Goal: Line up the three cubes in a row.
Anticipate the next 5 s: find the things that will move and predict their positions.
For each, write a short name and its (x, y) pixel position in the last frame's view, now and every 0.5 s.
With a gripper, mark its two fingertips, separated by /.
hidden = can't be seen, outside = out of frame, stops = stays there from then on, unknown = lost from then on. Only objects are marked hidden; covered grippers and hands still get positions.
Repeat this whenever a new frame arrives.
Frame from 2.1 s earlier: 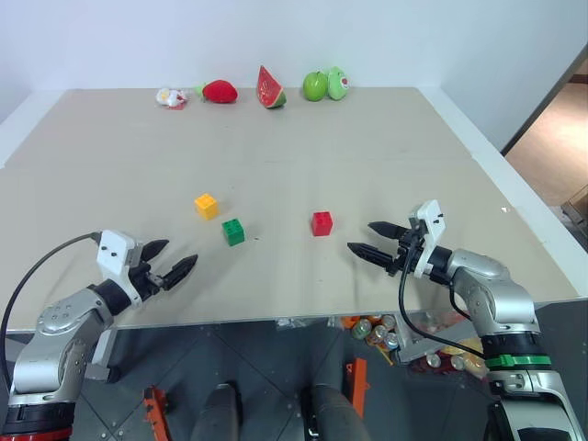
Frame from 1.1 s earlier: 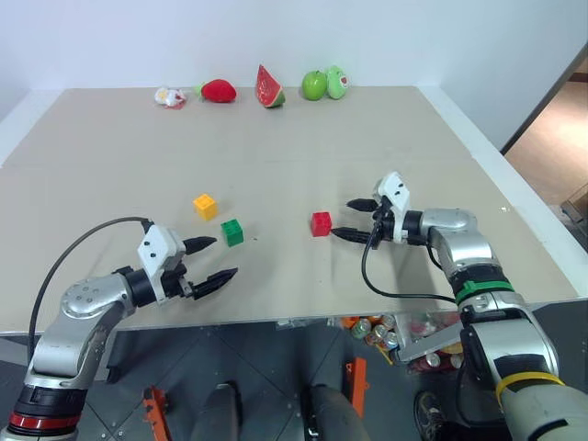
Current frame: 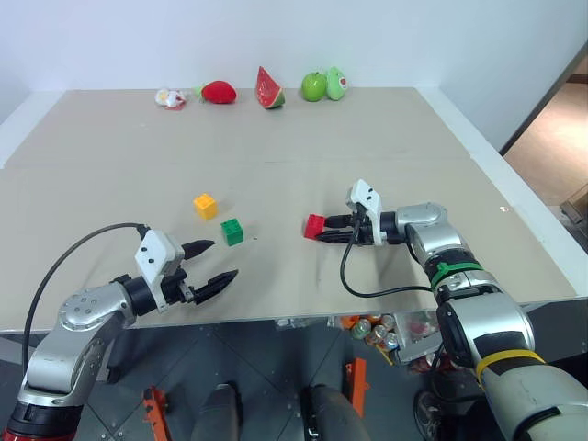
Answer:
red cube: (314, 227) (320, 243) (328, 259) stops
green cube: (232, 232) (232, 232) (232, 232) (232, 232) (232, 232) (232, 232) (241, 237) (263, 249) (281, 261) (284, 263) (286, 265)
left gripper: (215, 243)/(238, 270) (207, 249)/(230, 277) (202, 250)/(224, 277) (197, 246)/(220, 272) (200, 227)/(220, 250) (220, 225)/(238, 245) (235, 233)/(251, 245) (257, 243)/(271, 260) (275, 254)/(287, 273) (278, 251)/(289, 279) (268, 246)/(277, 280)
right gripper: (322, 221)/(315, 236) (326, 235)/(322, 253) (334, 249)/(332, 269) (327, 244)/(331, 278) (341, 225)/(345, 264) (327, 245)/(328, 285) (336, 242)/(334, 279) (362, 237)/(355, 269) (381, 232)/(371, 261) (378, 229)/(368, 258) (376, 227)/(366, 255)

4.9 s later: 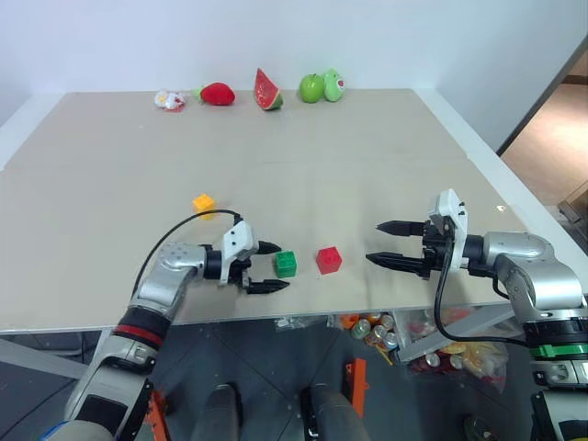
yellow cube: (206, 206) (206, 206) (206, 206) (206, 206) (216, 233) (226, 260) (242, 265) (238, 260) (239, 266) stops
left gripper: (281, 249)/(290, 284) (245, 232)/(259, 260) (215, 215)/(236, 235) (196, 199)/(220, 213) (209, 227)/(231, 242) (221, 255)/(241, 271) (236, 258)/(255, 276) (232, 253)/(251, 271) (233, 259)/(253, 278) (244, 253)/(254, 289) (176, 257)/(189, 284)
right gripper: (376, 227)/(366, 255) (356, 222)/(347, 253) (331, 215)/(324, 250) (312, 212)/(307, 249) (325, 209)/(317, 244) (337, 206)/(327, 240) (346, 204)/(335, 236) (350, 206)/(339, 238) (350, 205)/(339, 237) (350, 204)/(339, 235) (371, 197)/(358, 228)

